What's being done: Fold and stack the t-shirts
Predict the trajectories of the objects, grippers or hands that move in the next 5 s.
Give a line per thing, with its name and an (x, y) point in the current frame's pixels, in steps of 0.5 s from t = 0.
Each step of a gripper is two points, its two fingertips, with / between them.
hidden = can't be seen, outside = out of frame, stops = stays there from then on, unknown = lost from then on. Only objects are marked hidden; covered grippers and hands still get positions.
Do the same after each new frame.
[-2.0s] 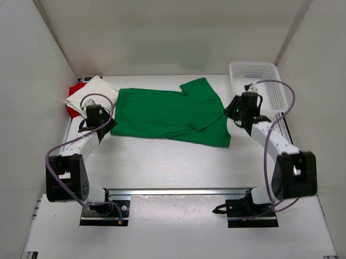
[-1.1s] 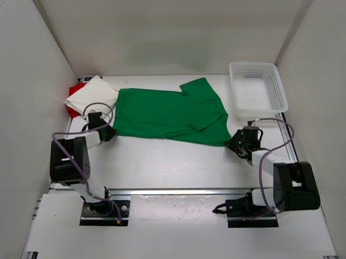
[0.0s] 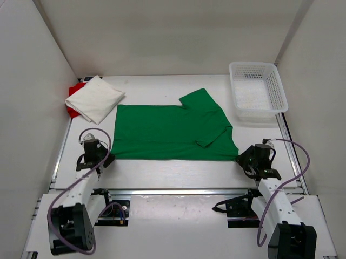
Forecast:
green t-shirt: (176, 131) (176, 131) (176, 131) (176, 131) (176, 131) (176, 131) (177, 134) (177, 136) (178, 139) stops
robot's left gripper: (111, 158)/(114, 156) (120, 146)/(127, 143) (146, 149)/(155, 147) (148, 152)/(156, 151) (148, 149)/(155, 147) (157, 150)/(164, 150) (156, 164)/(159, 164) (136, 126)/(148, 120) (121, 109)/(125, 106) (115, 116)/(120, 113) (116, 115)/(120, 113)
robot's right gripper: (237, 157)/(240, 160) (222, 144)/(224, 145) (211, 145)/(212, 145) (207, 142)/(208, 142) (202, 122)/(203, 122) (202, 148)/(204, 148) (209, 159)/(211, 160) (200, 134)/(203, 134) (194, 135)/(197, 135) (192, 132)/(195, 132) (192, 133)/(195, 133)

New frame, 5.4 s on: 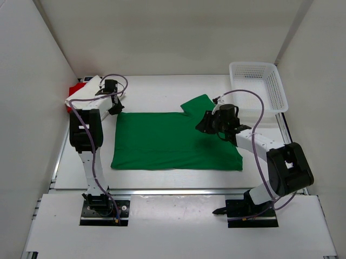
green t-shirt: (178, 139) (178, 139) (178, 139) (178, 139) (177, 140) (176, 141) (176, 144) (177, 148) stops
robot's left gripper: (118, 113)/(118, 113) (119, 113)/(119, 113) (119, 114)/(119, 114) (119, 114)/(119, 114) (119, 115)/(119, 115) (118, 114)/(118, 114) (116, 118)/(116, 118) (109, 123)/(109, 123) (111, 143)/(112, 143) (114, 131)/(120, 127) (134, 136)/(140, 133)
robot's right gripper: (196, 127)/(200, 127) (209, 99)/(214, 100) (204, 93)/(209, 93) (203, 96)/(208, 97) (206, 93)/(207, 93) (211, 96)/(213, 96) (223, 126)/(224, 126) (233, 138)/(234, 138) (233, 152)/(234, 153) (222, 142)/(224, 142) (203, 135)/(207, 136)

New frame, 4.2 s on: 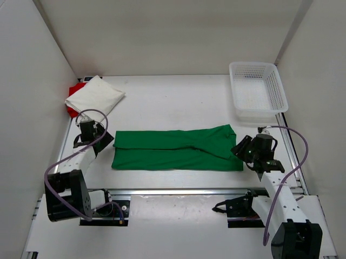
green t-shirt: (178, 149) (178, 149) (178, 149) (178, 149) (178, 149) (178, 149) (171, 140) (165, 129) (165, 126) (169, 126) (178, 127)
robot's left gripper: (106, 143)/(112, 137) (130, 132)/(137, 129) (131, 138)/(136, 135) (133, 140)/(138, 138) (134, 141)/(139, 138) (135, 139)/(140, 136) (124, 145)/(127, 141) (124, 144)/(135, 139) (137, 145)/(149, 142) (141, 144)/(148, 142) (144, 151)/(153, 151)
robot's right gripper: (232, 149)/(236, 152) (212, 137)/(214, 138) (198, 135)/(203, 135) (198, 140)/(200, 140) (195, 151)/(198, 150) (200, 146)/(201, 146) (203, 130)/(204, 130) (181, 97)/(183, 97) (176, 130)/(182, 129) (163, 148)/(169, 148) (192, 143)/(194, 143)

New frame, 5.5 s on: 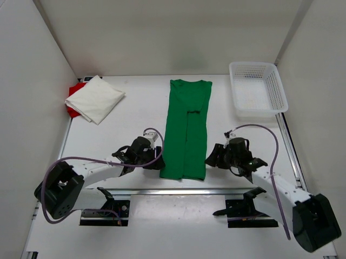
green t-shirt: (187, 128) (186, 133) (184, 136) (186, 123) (186, 119) (185, 117) (185, 118) (178, 128) (178, 128) (176, 129) (174, 129)
robot's left gripper: (155, 164)/(165, 165) (165, 170)/(165, 170) (159, 178)/(159, 178) (164, 131)/(164, 131) (167, 119)/(168, 119) (160, 122)/(163, 120) (162, 138)/(164, 137) (160, 154)/(163, 153) (162, 156)/(165, 155) (160, 157)/(163, 156) (151, 156)/(156, 154)
robot's right gripper: (205, 161)/(212, 163) (202, 178)/(204, 179) (204, 179)/(205, 179) (207, 134)/(209, 135) (206, 123)/(208, 124) (206, 117)/(207, 117) (194, 138)/(195, 138) (199, 149)/(200, 149) (179, 144)/(180, 144) (176, 131)/(177, 131) (185, 129)/(186, 129)

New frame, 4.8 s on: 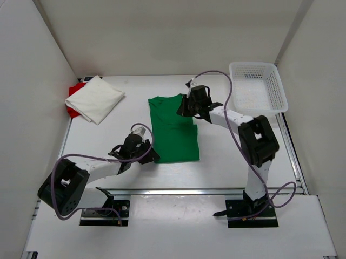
green t-shirt: (174, 129) (174, 129) (174, 129) (173, 141) (174, 135) (172, 120) (167, 116) (166, 116) (165, 116) (163, 117) (152, 109)
robot's left gripper: (156, 157)/(159, 156) (150, 159)/(157, 157) (157, 158)/(158, 157) (156, 170)/(156, 170) (154, 140)/(154, 140) (149, 113)/(149, 113) (142, 107)/(146, 104) (147, 111)/(151, 108) (137, 112)/(146, 104) (136, 134)/(145, 128) (152, 122)/(152, 122)
robot's right gripper: (177, 113)/(178, 113) (195, 149)/(201, 150) (196, 158)/(198, 158) (197, 173)/(198, 173) (196, 135)/(197, 135) (185, 97)/(187, 97) (182, 97)/(183, 97) (186, 120)/(187, 120) (188, 121)/(190, 121) (188, 130)/(194, 130) (186, 145)/(192, 144)

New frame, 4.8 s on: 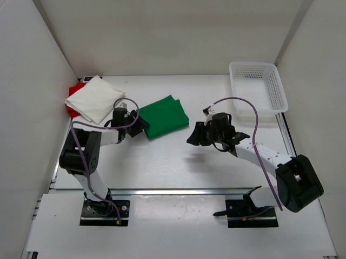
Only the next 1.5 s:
green t-shirt: (163, 117) (136, 97) (111, 84) (95, 98)
robot's left gripper: (142, 130)/(149, 125) (159, 105)/(159, 105) (96, 87)/(97, 85) (82, 130)/(88, 117)
robot's right gripper: (187, 141)/(193, 141) (190, 148)/(195, 148) (190, 149)/(196, 149) (186, 158)/(194, 156)

